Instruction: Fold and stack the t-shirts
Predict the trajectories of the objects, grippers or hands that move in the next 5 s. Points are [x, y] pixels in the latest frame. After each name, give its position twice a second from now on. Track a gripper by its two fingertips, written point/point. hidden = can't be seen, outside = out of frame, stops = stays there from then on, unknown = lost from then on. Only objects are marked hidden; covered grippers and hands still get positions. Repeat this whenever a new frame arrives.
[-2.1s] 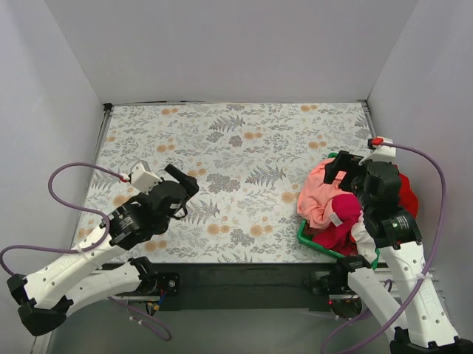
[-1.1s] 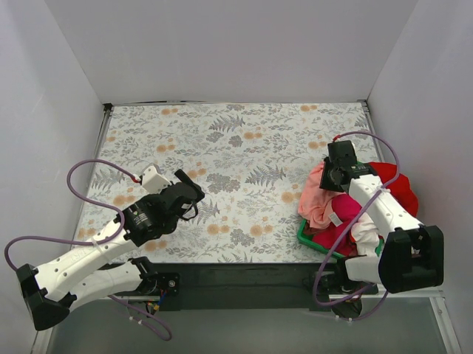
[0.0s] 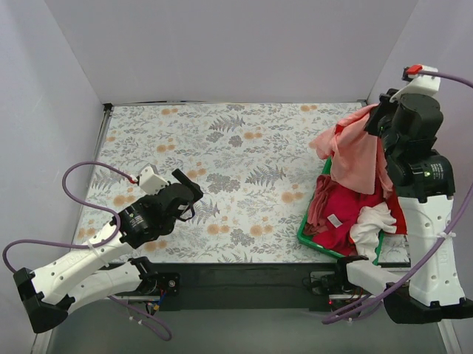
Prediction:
salmon pink t-shirt: [354, 150] [350, 117] [295, 111] [228, 147] [239, 166] [245, 176] [247, 183] [217, 181] [193, 183] stops
robot's left gripper: [176, 202]/[197, 185] [176, 202]/[198, 184] [176, 202]/[199, 185] [166, 210]/[189, 192] [179, 209]/[202, 192] [189, 198]/[207, 182] [206, 205]/[219, 195] [181, 190]/[182, 189] [146, 186]/[158, 165] [164, 209]/[177, 187] [174, 236]/[189, 214]
robot's right gripper: [374, 108]/[374, 108] [390, 53]/[390, 53] [288, 50]/[288, 50] [256, 119]/[256, 119] [278, 160]/[300, 153] [281, 185]/[303, 179] [283, 189]/[305, 184] [282, 192]/[303, 186] [261, 210]/[279, 200] [234, 223]/[253, 216] [236, 228]/[240, 227]

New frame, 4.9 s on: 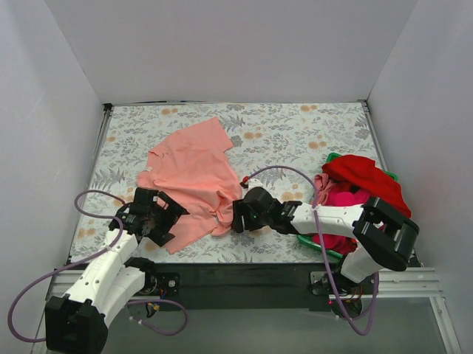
salmon pink t-shirt: [193, 183] [193, 183] [193, 183] [193, 183] [196, 179] [197, 179] [198, 178] [215, 169] [215, 147] [192, 161] [210, 154]
robot's left gripper: [174, 236]/[188, 213] [171, 234]/[188, 212] [168, 245]/[187, 223] [168, 248]/[187, 226] [175, 259]/[196, 242] [184, 257]/[198, 247] [193, 250]/[194, 249] [179, 172]/[180, 171] [109, 100]/[110, 98] [67, 32]/[68, 30] [142, 32]/[144, 31]
robot's right gripper: [232, 226]/[246, 222] [246, 217]/[246, 217] [236, 221]/[246, 218] [240, 218]/[240, 218] [260, 200]/[260, 200] [261, 201]/[261, 201] [264, 202]/[264, 202] [277, 172]/[277, 172] [298, 120]/[298, 120] [317, 86]/[317, 86] [296, 72]/[296, 72]

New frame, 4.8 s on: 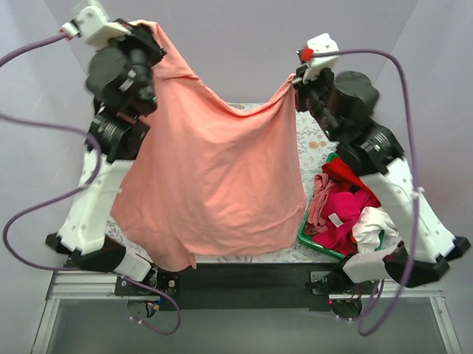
salmon pink t-shirt: [211, 166] [209, 136] [207, 106] [206, 137] [209, 164] [210, 166] [212, 165] [215, 169] [217, 172] [217, 172] [214, 169]
robot's left gripper: [141, 23]/[143, 22] [139, 21]/[140, 20] [121, 101]/[122, 100] [124, 206]/[130, 179] [140, 177]/[152, 152] [149, 171]/[164, 151] [159, 185]/[173, 166] [174, 202]/[190, 182] [165, 181]/[181, 161] [164, 159]/[181, 143] [150, 154]/[166, 138]
robot's right gripper: [294, 76]/[294, 76] [291, 47]/[291, 47] [279, 107]/[279, 107] [249, 213]/[261, 193] [255, 190]/[277, 179] [263, 166]/[283, 163] [267, 149]/[287, 147] [273, 135]/[293, 132] [274, 127]/[294, 124] [282, 149]/[302, 143] [277, 148]/[295, 142]

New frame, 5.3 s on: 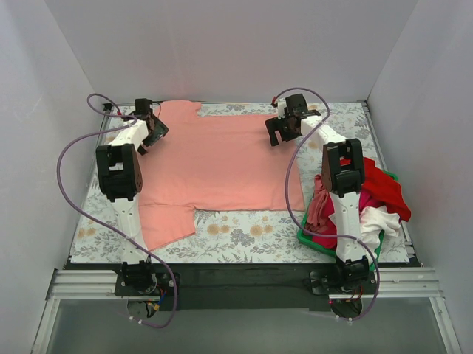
robot's left gripper: [145, 152]/[162, 137] [142, 152]/[159, 135] [168, 199]/[186, 180] [160, 240]/[176, 217] [157, 254]/[170, 235] [158, 246]/[166, 234] [162, 237]/[163, 236] [160, 233]/[161, 232] [158, 223]/[159, 222] [159, 212]/[160, 210] [158, 203]/[159, 202]
robot's right gripper: [273, 144]/[290, 137] [273, 134]/[292, 125] [272, 172]/[294, 167] [277, 181]/[299, 177] [276, 182]/[299, 179] [277, 182]/[299, 179] [275, 198]/[295, 194] [278, 214]/[295, 206] [283, 211]/[294, 206] [288, 207]/[289, 206] [290, 204]/[290, 204]

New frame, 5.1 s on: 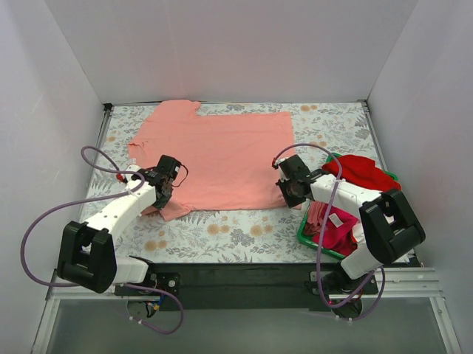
salmon pink t-shirt: [212, 160] [212, 158] [213, 153] [214, 147] [214, 146] [214, 145] [214, 145] [215, 147] [216, 154] [218, 170] [218, 170]
robot's left gripper: [158, 203]/[159, 201] [158, 193]/[159, 192] [162, 171]/[163, 170] [160, 156]/[161, 155] [168, 145]/[169, 144] [172, 141]/[174, 141] [159, 137]/[179, 131] [155, 164]/[172, 151] [154, 187]/[167, 169] [149, 210]/[161, 188] [165, 195]/[177, 179]
robot's right gripper: [290, 203]/[290, 203] [290, 198]/[290, 198] [286, 182]/[286, 182] [288, 165]/[288, 165] [289, 161]/[289, 161] [291, 159]/[291, 159] [284, 158]/[305, 150] [270, 166]/[290, 159] [272, 180]/[292, 173] [276, 197]/[296, 190] [277, 180]/[299, 174]

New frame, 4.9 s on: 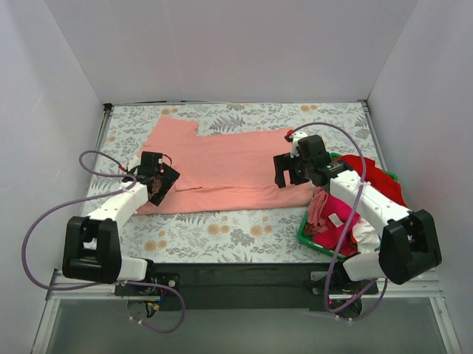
robot's left gripper: [163, 196]/[176, 178] [172, 190]/[179, 180] [177, 184]/[178, 183] [181, 173]/[182, 173] [188, 165]/[189, 165] [193, 164]/[194, 163] [190, 163]/[200, 160] [184, 158]/[203, 151] [175, 142]/[194, 132] [159, 113]/[176, 103] [156, 118]/[174, 109]
robot's right gripper: [276, 180]/[298, 174] [282, 182]/[305, 176] [283, 181]/[306, 176] [283, 182]/[306, 176] [285, 182]/[308, 177] [285, 184]/[308, 178] [285, 185]/[308, 180] [282, 179]/[305, 174] [279, 168]/[302, 164] [279, 153]/[301, 151] [280, 154]/[302, 150]

